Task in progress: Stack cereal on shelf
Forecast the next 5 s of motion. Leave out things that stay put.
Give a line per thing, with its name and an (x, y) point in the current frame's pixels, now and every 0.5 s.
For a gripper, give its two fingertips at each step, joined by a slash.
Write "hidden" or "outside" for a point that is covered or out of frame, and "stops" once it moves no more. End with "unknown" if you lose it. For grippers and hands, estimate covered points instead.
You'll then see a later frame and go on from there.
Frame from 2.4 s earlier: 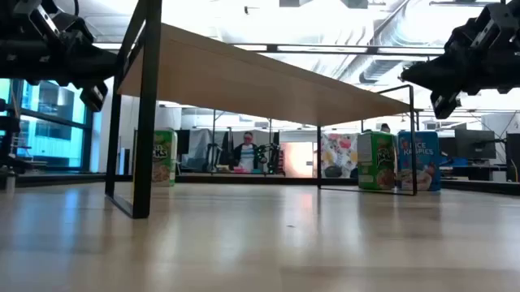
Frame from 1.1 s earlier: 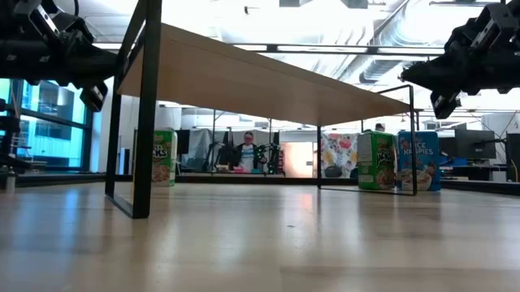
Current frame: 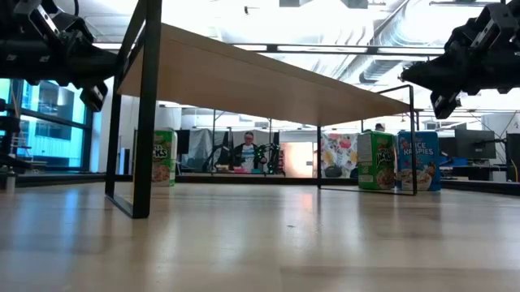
blue Rice Krispies box: (418, 161) (418, 161) (418, 161) (418, 161) (418, 161) (418, 161) (418, 161) (418, 161) (427, 152) (397, 88) (336, 30)
robot's right gripper: (401, 76)/(401, 76) (401, 76)/(401, 76) (401, 76)/(401, 76) (398, 71)/(398, 71) (408, 19)/(408, 24) (402, 93)/(415, 94) (413, 121)/(416, 123) (415, 140)/(415, 140) (421, 142)/(422, 142) (411, 72)/(412, 73) (343, 19)/(343, 22)

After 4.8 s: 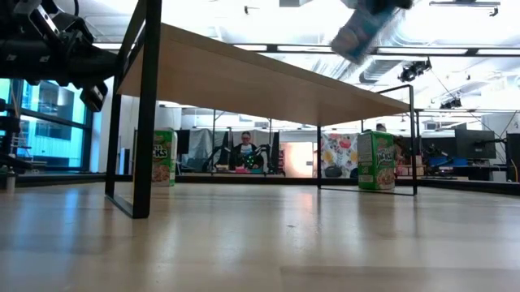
blue Rice Krispies box: (362, 30) (325, 57) (318, 74) (318, 76) (318, 80) stops
robot's right gripper: (370, 13)/(371, 16) (325, 60)/(323, 61) (325, 61)/(322, 62) (327, 56)/(321, 59) (330, 50)/(324, 52) (321, 14)/(319, 19) (361, 28)/(361, 29) (339, 72)/(339, 72) (330, 74)/(330, 74) (334, 82)/(334, 82) (380, 58)/(380, 58)

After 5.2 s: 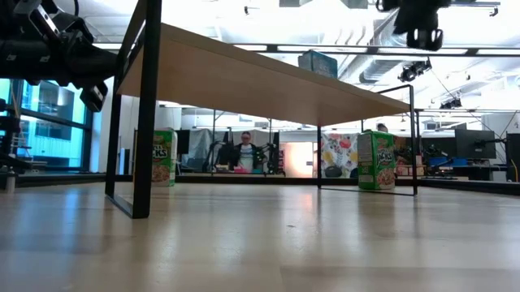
robot's right gripper: (396, 24)/(397, 31) outside outside outside outside outside outside outside outside outside outside

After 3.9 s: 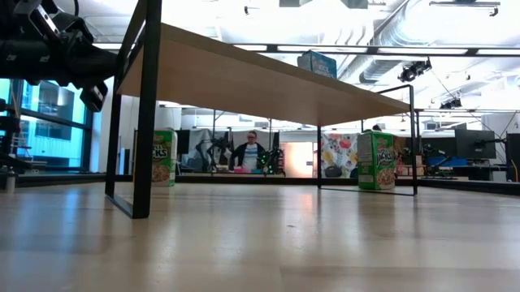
blue Rice Krispies box: hidden hidden hidden (361, 28) (354, 44) (348, 61) (343, 69) stops
robot's right gripper: outside outside outside (355, 14)/(348, 18) (344, 53)/(337, 55) (344, 56)/(336, 59) (346, 57)/(333, 61) (329, 23)/(320, 29) (380, 4)/(376, 11) (365, 61)/(365, 61) (357, 76)/(357, 76)

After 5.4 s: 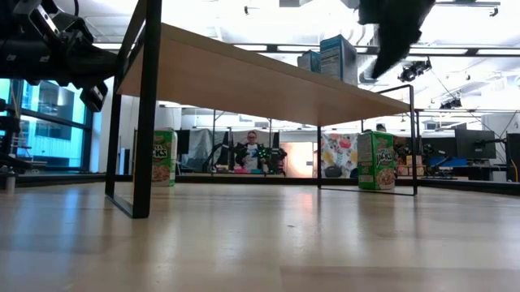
green Apple Jacks box: (157, 158) (157, 158) (157, 158) (157, 158) (157, 158) (157, 158) (157, 158) (157, 158) (163, 147) (174, 128) (204, 62)
robot's left gripper: (133, 63)/(133, 63) (135, 63)/(134, 63) (139, 32)/(138, 31) (158, 63)/(167, 45) (168, 114)/(177, 106) (175, 123)/(169, 121) (181, 129)/(171, 129) (180, 140)/(173, 140) (174, 150)/(169, 150) (178, 140)/(177, 140) (214, 50)/(217, 46)
robot's right gripper: (373, 79)/(373, 79) (382, 46)/(382, 46) (342, 7)/(342, 7) outside outside outside (351, 0)/(351, 0) (350, 5)/(350, 5) (348, 10)/(348, 10) stops

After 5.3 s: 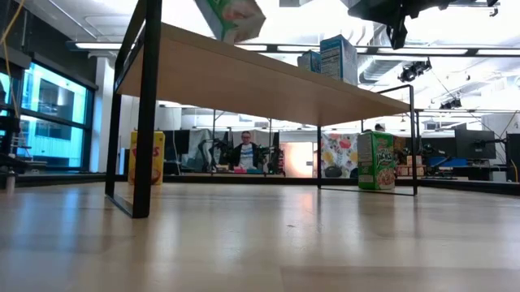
green Apple Jacks box: (227, 8) (244, 50) (262, 55) (274, 64) (279, 67) stops
robot's left gripper: outside (251, 47)/(257, 41) (269, 49)/(275, 43) (272, 50)/(283, 38) (276, 16)/(286, 0) outside outside outside outside outside outside
robot's right gripper: (347, 13)/(347, 13) (347, 13)/(347, 13) (347, 15)/(347, 15) (347, 15)/(347, 15) (345, 1)/(345, 1) outside outside/(357, 7) (392, 84)/(410, 87) (376, 120)/(394, 124) (368, 121)/(385, 126) (363, 120)/(390, 128)

